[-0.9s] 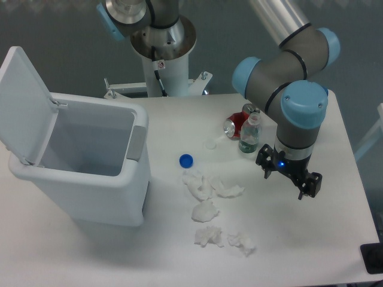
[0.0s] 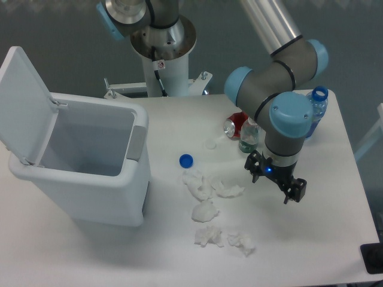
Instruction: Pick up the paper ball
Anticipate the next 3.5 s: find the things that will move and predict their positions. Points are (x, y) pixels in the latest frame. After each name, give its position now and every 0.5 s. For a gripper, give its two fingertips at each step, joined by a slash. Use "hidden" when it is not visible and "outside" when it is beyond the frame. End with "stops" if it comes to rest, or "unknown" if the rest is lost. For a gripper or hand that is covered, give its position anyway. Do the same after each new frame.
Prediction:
white paper ball: (205, 212) (205, 212) (205, 212) (205, 212) (204, 212) (208, 214) (218, 218) (226, 221)
gripper: (285, 200)/(256, 181) (257, 202)/(231, 182) (230, 207)/(202, 191) (216, 211)/(190, 197) (212, 212)/(191, 202) (205, 210)/(201, 208) (206, 210)/(206, 210) (233, 213)/(233, 213)

